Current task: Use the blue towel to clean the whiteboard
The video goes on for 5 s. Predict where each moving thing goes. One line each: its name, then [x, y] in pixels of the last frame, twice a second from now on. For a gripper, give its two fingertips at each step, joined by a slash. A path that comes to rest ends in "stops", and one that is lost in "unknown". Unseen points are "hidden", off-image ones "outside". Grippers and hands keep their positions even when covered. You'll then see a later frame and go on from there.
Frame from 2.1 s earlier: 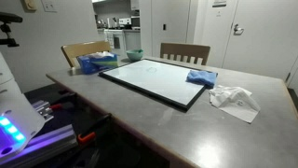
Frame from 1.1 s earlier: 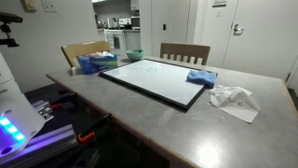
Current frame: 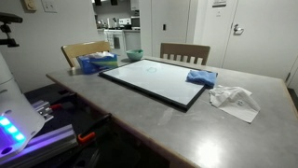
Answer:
gripper: [117, 5]/[101, 6] [151, 17]/[129, 16] [180, 27]/[157, 25] [179, 25]/[156, 24] [188, 43]/[166, 44] [201, 53]/[180, 54] [201, 55]/[180, 55] [205, 65]/[186, 66] [209, 72]/[191, 73] [211, 80]/[194, 80] [210, 77]/[193, 78]

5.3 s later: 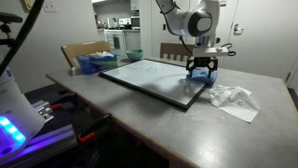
blue towel: [202, 77] [203, 77] [204, 76] [203, 76] [202, 75] [186, 72] [172, 70] [160, 68] [151, 67] [148, 67] [145, 67]
gripper: [208, 77]/[192, 77] [209, 78]/[193, 78] [205, 78]/[196, 78] [202, 78]/[199, 78] [198, 77]/[196, 77] [183, 74]/[181, 74] [170, 71]/[168, 71] [158, 70]/[156, 69] [147, 68]/[146, 68] [145, 68]/[144, 68] [142, 70]/[140, 69]

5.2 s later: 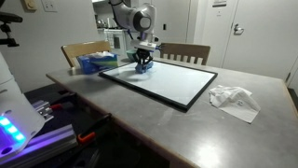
blue towel: [144, 67] [152, 69] [167, 73] [157, 70] [146, 67] [149, 68] [150, 68] [149, 67] [142, 67] [143, 69] [146, 71]
gripper: [142, 70]/[141, 70] [149, 71]/[148, 70] [164, 75]/[162, 75] [155, 72]/[153, 72] [143, 69]/[141, 69] [152, 70]/[151, 71] [166, 74]/[164, 74] [146, 69]/[144, 69] [142, 69]/[140, 69] [142, 72]/[140, 72] [148, 74]/[146, 74]

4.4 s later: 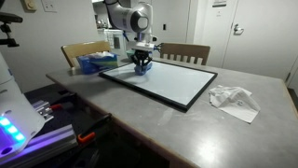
blue towel: [143, 69] [146, 70] [149, 72] [150, 72] [140, 70] [143, 68] [144, 67] [146, 65] [161, 67] [173, 69] [160, 66]
gripper: [142, 71]/[140, 71] [145, 73]/[143, 73] [157, 77]/[156, 77] [147, 74]/[145, 74] [140, 72]/[138, 72] [143, 71]/[141, 71] [145, 69]/[144, 69] [147, 67]/[145, 67] [159, 68]/[157, 68] [174, 71]/[172, 71] [159, 67]/[158, 67]

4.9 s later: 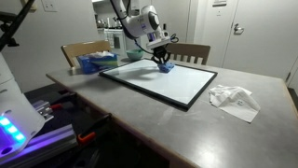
blue towel: [166, 67] [146, 63] [158, 65] [169, 67] [168, 67] [154, 64] [153, 64] [165, 68] [181, 73] [192, 77] [203, 76]
gripper: [165, 68]/[163, 69] [146, 65]/[145, 65] [150, 65]/[149, 65] [173, 69]/[172, 70] [168, 68]/[166, 69] [153, 66]/[152, 66] [153, 66]/[152, 66] [162, 68]/[160, 68] [183, 74]/[181, 74] [194, 78]/[192, 78] [203, 78]/[201, 78]

